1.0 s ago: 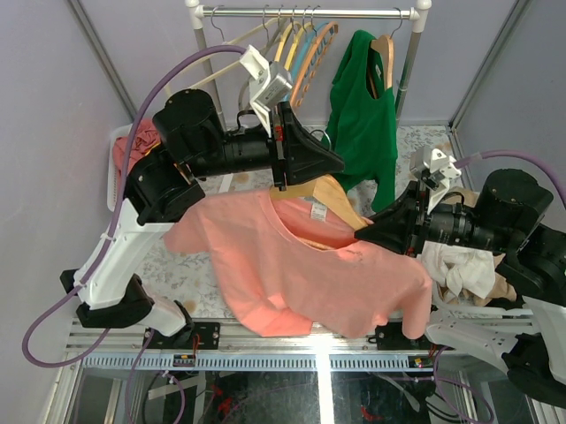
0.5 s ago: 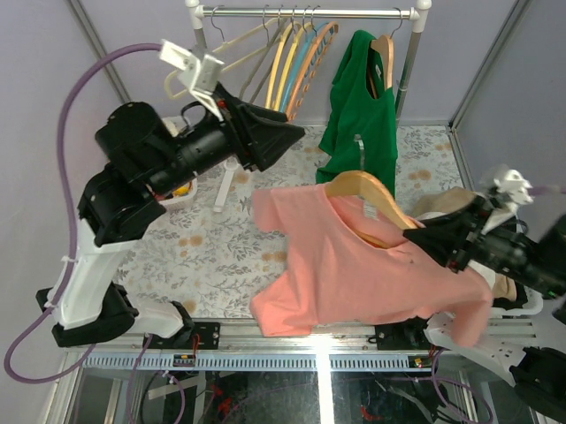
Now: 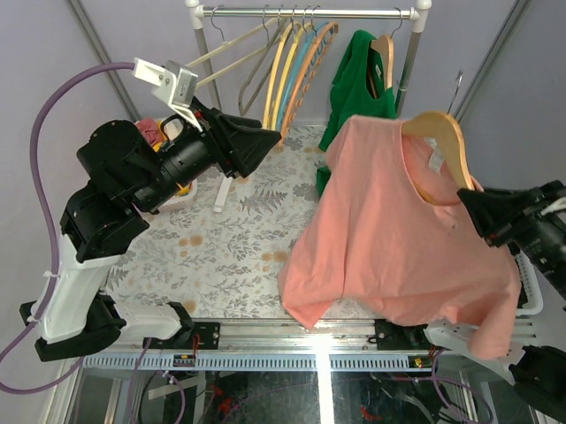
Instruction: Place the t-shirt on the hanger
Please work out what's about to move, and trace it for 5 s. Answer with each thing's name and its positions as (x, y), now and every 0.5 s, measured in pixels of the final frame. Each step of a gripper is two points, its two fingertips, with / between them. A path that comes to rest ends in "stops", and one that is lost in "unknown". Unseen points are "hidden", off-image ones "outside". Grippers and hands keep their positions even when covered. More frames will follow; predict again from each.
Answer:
pink t-shirt: (398, 235) (380, 162) (382, 139) (379, 163) (354, 167) (346, 156) (346, 159) (347, 160) (350, 158) stops
wooden hanger: (428, 159) (409, 78) (420, 62) (410, 83) (363, 76) (349, 53) (344, 61) (347, 67) (355, 67) (361, 67) (361, 67)
robot's left gripper: (261, 121)/(278, 130) (240, 126)/(257, 135) (241, 126)/(259, 135) (255, 134)/(272, 142) (252, 136)/(269, 144) (256, 145)/(272, 153) (265, 153)/(281, 161) (273, 166)/(289, 173) (283, 205)/(296, 209) (295, 207)/(307, 209) (302, 182)/(312, 185)
robot's right gripper: (461, 185)/(466, 184) (415, 112)/(419, 111) (438, 101)/(443, 101) (423, 120)/(428, 120) (363, 107)/(368, 107) (360, 66)/(365, 66) (356, 79)/(360, 79) (367, 91)/(371, 91) (362, 82)/(391, 83) (407, 122)/(443, 125) (406, 167)/(441, 168)

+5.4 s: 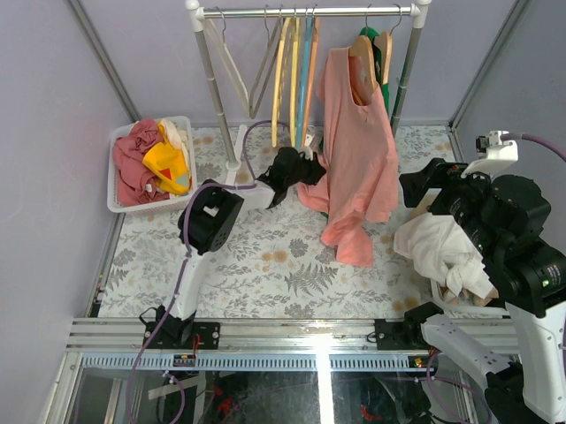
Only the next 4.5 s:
pink t-shirt: (353, 157) (353, 157) (352, 157) (347, 154) (339, 150) stops
robot's left gripper: (318, 167)/(320, 168) (308, 173)/(314, 174) (312, 175)/(313, 175) (307, 145)/(307, 145) (301, 132)/(301, 132) (276, 147)/(297, 142) (263, 178)/(286, 173) (259, 206)/(285, 202) (247, 205)/(274, 202) (239, 216)/(265, 213)
robot's right gripper: (402, 175)/(438, 176) (396, 181)/(431, 182) (396, 183)/(430, 184) (397, 183)/(433, 184) (397, 188)/(432, 189) (385, 206)/(418, 204) (369, 231)/(397, 226) (366, 249)/(391, 244) (367, 256)/(391, 253) (370, 254)/(396, 253)

